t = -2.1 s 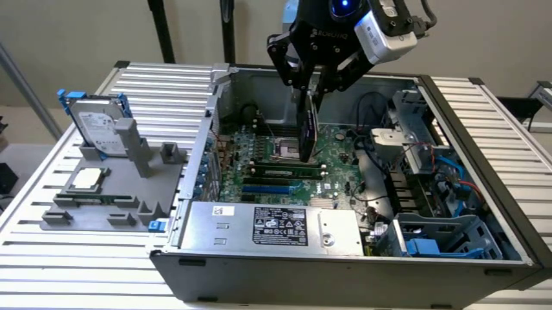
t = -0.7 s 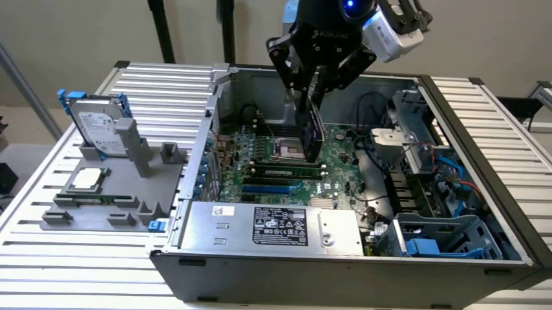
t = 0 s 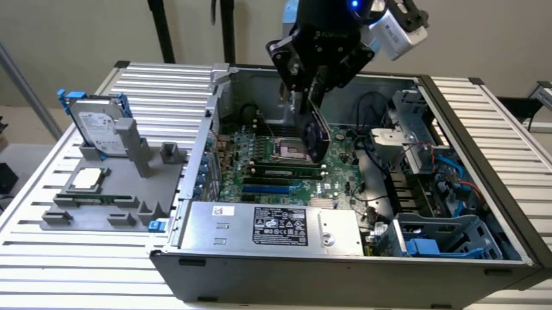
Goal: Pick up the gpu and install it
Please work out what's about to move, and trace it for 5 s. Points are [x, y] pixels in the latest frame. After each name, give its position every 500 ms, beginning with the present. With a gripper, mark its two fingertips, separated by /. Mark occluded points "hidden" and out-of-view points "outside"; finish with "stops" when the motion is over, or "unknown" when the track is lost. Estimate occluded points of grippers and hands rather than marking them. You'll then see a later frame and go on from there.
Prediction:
graphics card: [306, 119] [306, 119] [306, 119] [306, 119] [306, 119] [305, 120] [305, 120] [304, 121] [303, 122] [302, 125] [301, 129]
gripper: [311, 109]/[300, 110] [311, 109]/[300, 111] [311, 109]/[301, 111] [311, 109]/[301, 112] [310, 110]/[302, 113] [310, 111]/[302, 115] [310, 112]/[302, 116] [309, 112]/[303, 117] [308, 113]/[303, 119] [307, 117]/[303, 123] [306, 121]/[303, 127]

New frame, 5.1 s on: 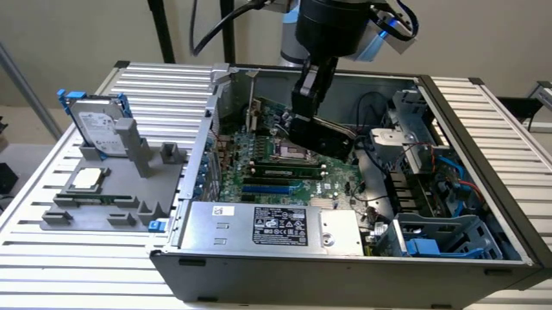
graphics card: [301, 130] [298, 134] [295, 139] [291, 143] [287, 147] [283, 150] [279, 153] [274, 157] [271, 159] [268, 161] [267, 163]
gripper: [306, 121]/[303, 128] [304, 126]/[301, 133] [301, 131]/[299, 138] [298, 135]/[296, 142] [290, 139]/[289, 146] [287, 142]/[285, 150] [285, 146]/[283, 153] [281, 149]/[280, 157] [276, 152]/[275, 159] [273, 154]/[273, 161] [273, 157]/[272, 165]

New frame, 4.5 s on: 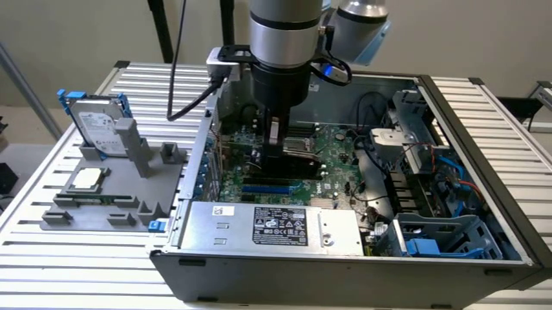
graphics card: [268, 161] [267, 163] [266, 166] [265, 169] [265, 171] [264, 173] stops
gripper: [273, 154]/[273, 161] [273, 157]/[272, 165] [272, 160]/[271, 168] [270, 162]/[270, 169] [269, 164]/[269, 172] [269, 168]/[268, 175] stops

